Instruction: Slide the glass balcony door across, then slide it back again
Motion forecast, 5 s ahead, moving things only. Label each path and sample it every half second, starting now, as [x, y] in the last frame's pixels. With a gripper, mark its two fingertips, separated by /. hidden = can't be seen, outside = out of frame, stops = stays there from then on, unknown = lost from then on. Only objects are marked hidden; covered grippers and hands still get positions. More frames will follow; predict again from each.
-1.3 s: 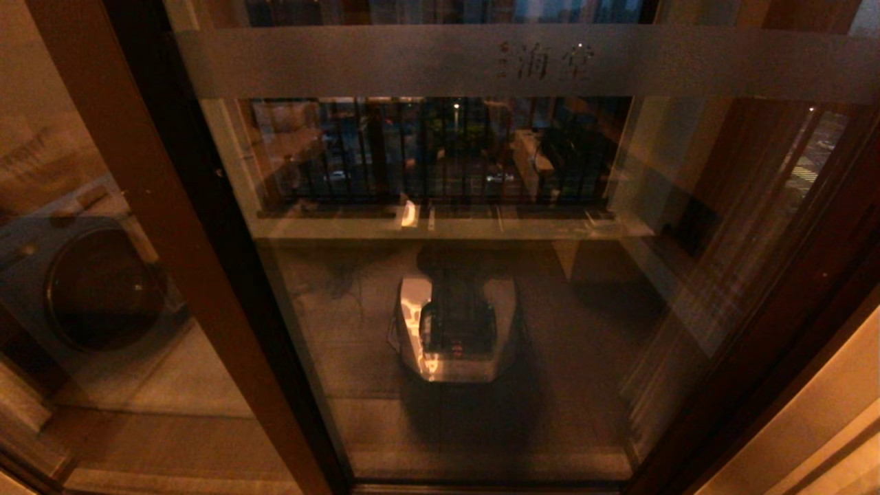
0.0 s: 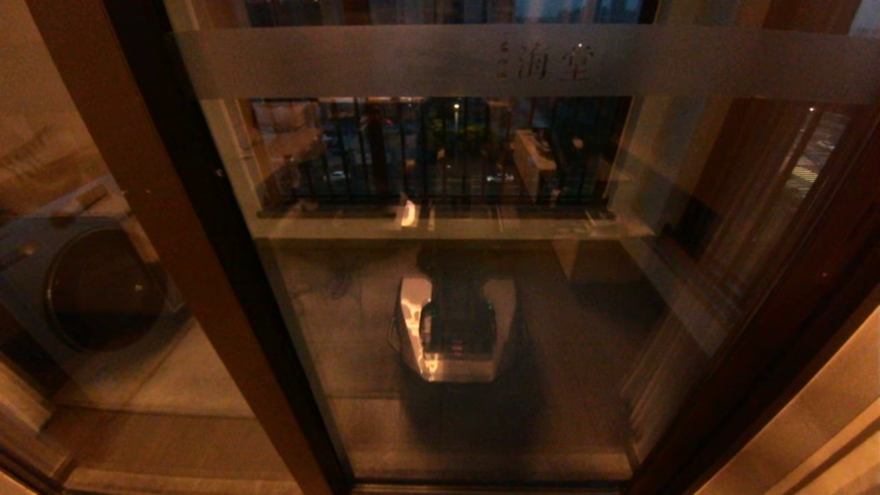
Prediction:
right gripper: outside outside outside outside outside outside outside outside [847, 223]/[853, 233] [829, 226]/[833, 235] [821, 227]/[825, 237]

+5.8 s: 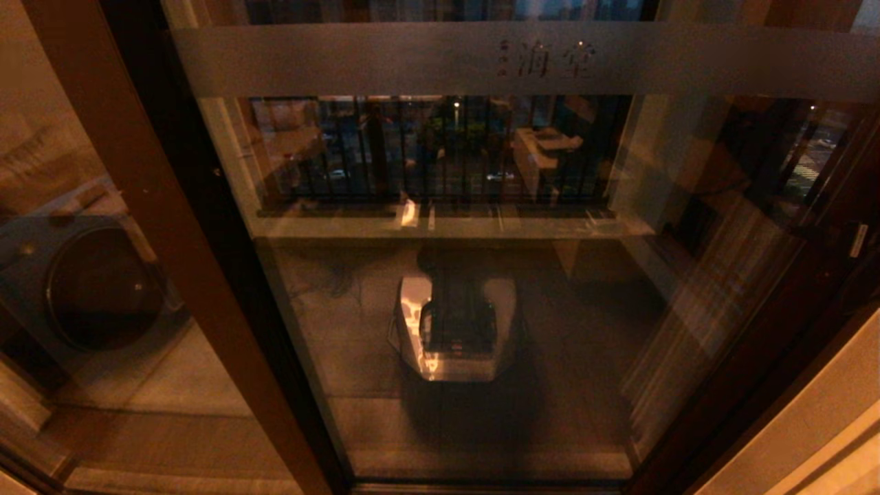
right gripper: [813, 228]/[817, 238] [802, 234]/[805, 243] [803, 233]/[806, 241] [811, 227]/[814, 237] [818, 222]/[822, 232] [832, 222]/[836, 232] [842, 224]/[846, 234] [830, 228]/[834, 237] [814, 230]/[818, 239] [807, 231]/[810, 239] [804, 231]/[806, 239]

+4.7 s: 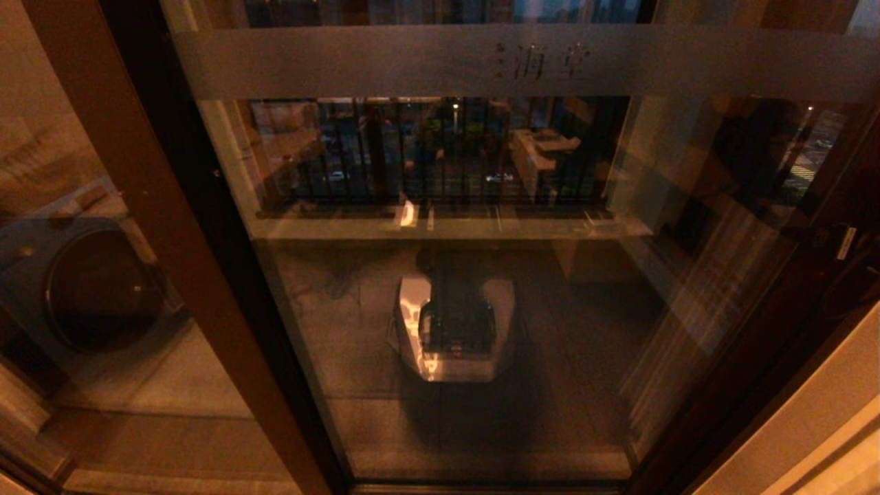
framed glass sliding door: [514, 234] [514, 234] [514, 234] [514, 234] [514, 234] [514, 234] [514, 234] [513, 234] [512, 234] [503, 234] [492, 234]
right gripper: [803, 231]/[806, 239] [804, 231]/[807, 239] [818, 227]/[821, 236] [832, 224]/[836, 233] [825, 222]/[829, 231] [814, 224]/[818, 233] [807, 227]/[811, 236] [802, 229]/[806, 239] [799, 230]/[803, 239] [791, 231]/[794, 240] [781, 234]/[784, 243]

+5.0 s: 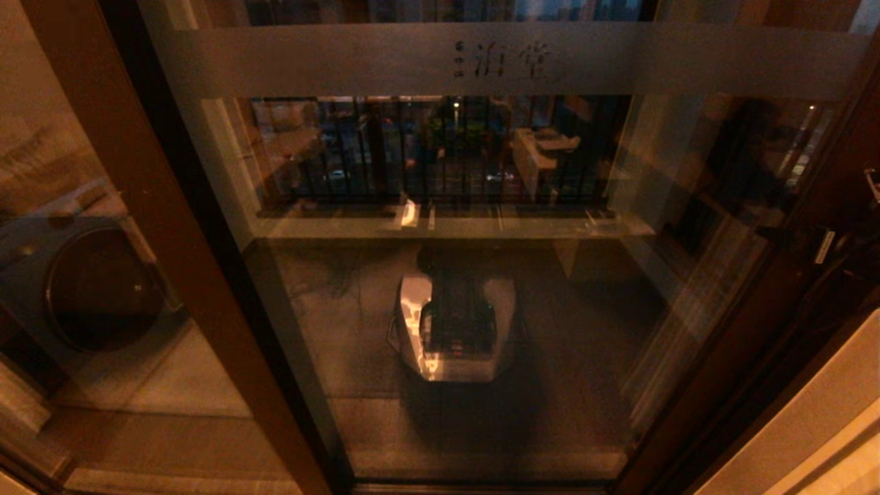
framed glass sliding door: [492, 234] [486, 234] [474, 234] [465, 234] stops
right gripper: [781, 234]/[784, 243] [776, 235]/[779, 245] [767, 237]/[770, 246] [756, 242]/[758, 250] outside outside outside outside outside [835, 213]/[837, 223] [816, 215]/[817, 225]

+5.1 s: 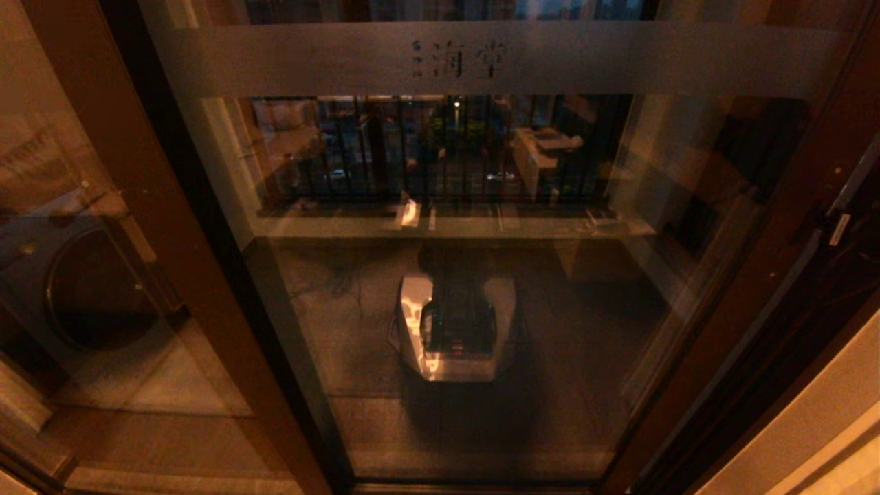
framed glass sliding door: [465, 234] [460, 234] [448, 234] [424, 234] [404, 234] [386, 234] [372, 234] [362, 234] [355, 234] [348, 234] [348, 234]
right gripper: [813, 216]/[814, 226] [806, 225]/[805, 233] [797, 227]/[795, 237] [776, 231]/[773, 240] [753, 235]/[751, 245] [733, 239]/[730, 249] [716, 243]/[713, 252] [700, 246]/[698, 256] [689, 249]/[686, 258] [677, 250]/[675, 260] [672, 253]/[670, 262]

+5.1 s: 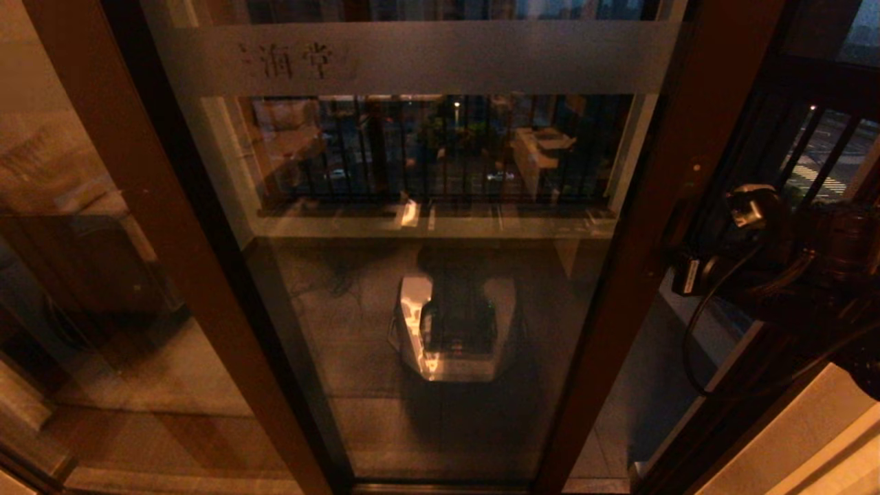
framed glass sliding door: [348, 234] [348, 234] [348, 234] [347, 234] [345, 234] [340, 234] [329, 234] [325, 234] [320, 234] [311, 234] [302, 234]
right gripper: [671, 253]/[670, 263] [677, 245]/[675, 255] [684, 236]/[681, 247] [686, 231]/[683, 242] [672, 237]/[670, 246] [664, 238]/[662, 248] [646, 239]/[643, 249] [640, 239]/[638, 249] [633, 240]/[631, 249] [620, 242]/[617, 251] [609, 244]/[606, 254]

